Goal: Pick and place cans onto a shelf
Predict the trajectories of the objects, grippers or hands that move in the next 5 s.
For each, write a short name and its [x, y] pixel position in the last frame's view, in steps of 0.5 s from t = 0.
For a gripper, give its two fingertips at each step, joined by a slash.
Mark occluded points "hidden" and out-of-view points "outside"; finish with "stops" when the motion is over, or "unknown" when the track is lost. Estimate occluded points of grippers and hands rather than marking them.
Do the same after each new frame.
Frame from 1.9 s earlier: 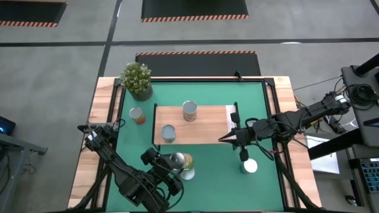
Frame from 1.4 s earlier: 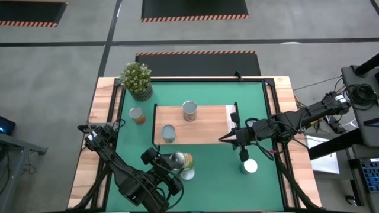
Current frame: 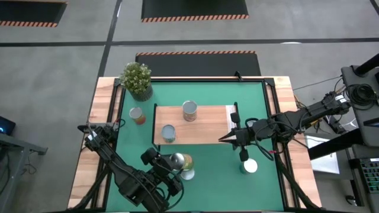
yellow-green labelled can: [182, 162] [183, 160] [185, 159] [197, 153] [198, 143] [197, 136] [196, 134] [195, 132] stops
robot's left gripper: [172, 155]/[182, 168] [172, 155]/[182, 168] [173, 153]/[183, 166] [189, 149]/[198, 163] [190, 132]/[200, 144] [188, 129]/[198, 140] [188, 126]/[197, 137] [188, 125]/[197, 135] stops
robot's right gripper: [219, 140]/[219, 140] [219, 140]/[219, 140] [219, 140]/[219, 140] [227, 139]/[227, 139] stops

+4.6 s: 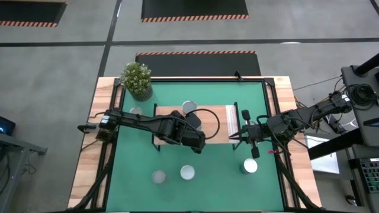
robot's left gripper: [188, 123]/[198, 134] [188, 122]/[198, 133] [190, 121]/[200, 133] [191, 119]/[201, 132] [191, 138]/[196, 155] [186, 165]/[187, 182] [194, 164]/[193, 180] [190, 165]/[186, 183] [175, 150]/[172, 168] [175, 150]/[172, 168] [170, 147]/[167, 165]
robot's right gripper: [229, 138]/[229, 138] [229, 138]/[229, 138] [229, 138]/[229, 138] [229, 138]/[229, 138] [228, 138]/[228, 138] [215, 138]/[215, 138] [215, 134]/[215, 134] stops

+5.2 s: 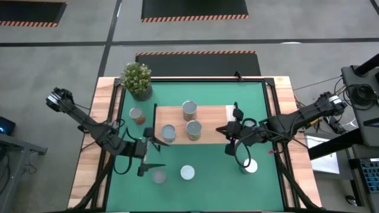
robot's right gripper: [216, 129]/[216, 129] [207, 126]/[207, 126] [199, 127]/[199, 127] [199, 122]/[199, 122] [188, 129]/[188, 129] [188, 131]/[188, 131] [193, 131]/[193, 131] [193, 129]/[193, 129] [189, 131]/[189, 131] [186, 131]/[186, 131] [189, 130]/[189, 130]

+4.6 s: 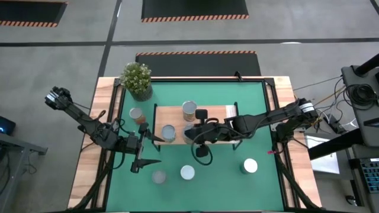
robot's right gripper: [186, 131]/[186, 131] [190, 130]/[190, 130] [189, 130]/[189, 130] [188, 128]/[188, 128] [193, 99]/[193, 99] [188, 102]/[188, 102] [188, 105]/[188, 105] [188, 111]/[188, 111] [187, 105]/[187, 105] [198, 112]/[198, 112] [219, 166]/[219, 166]

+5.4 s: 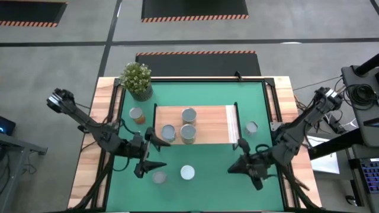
robot's left gripper: [170, 146]/[167, 163] [162, 137]/[165, 147] [127, 116]/[138, 121] [123, 118]/[135, 120] [124, 116]/[137, 116] [126, 115]/[139, 115] [128, 113]/[140, 113] stops
robot's right gripper: [228, 171]/[228, 171] [236, 163]/[236, 163] stops

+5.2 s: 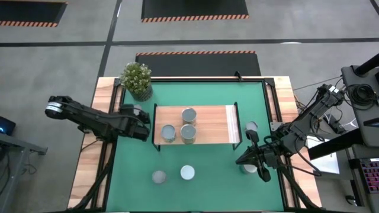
orange labelled can: [137, 113] [138, 100] [160, 102] [181, 105] [205, 124] [216, 133] [217, 131] [216, 129] stops
robot's left gripper: [129, 111]/[140, 111] [130, 97]/[143, 99] [142, 83]/[154, 91] [172, 89]/[183, 103] [205, 115]/[209, 132] [216, 124]/[219, 140] [217, 125]/[221, 139] [214, 119]/[218, 132] [213, 118]/[218, 133] [209, 117]/[214, 134] [177, 119]/[185, 134]
robot's right gripper: [236, 163]/[236, 163] [236, 163]/[236, 163] [236, 163]/[236, 163] [236, 163]/[236, 163] [238, 161]/[238, 161] [241, 161]/[241, 161] [245, 162]/[245, 162] [245, 162]/[245, 162] [245, 162]/[245, 162] [242, 156]/[242, 156] [238, 142]/[238, 142]

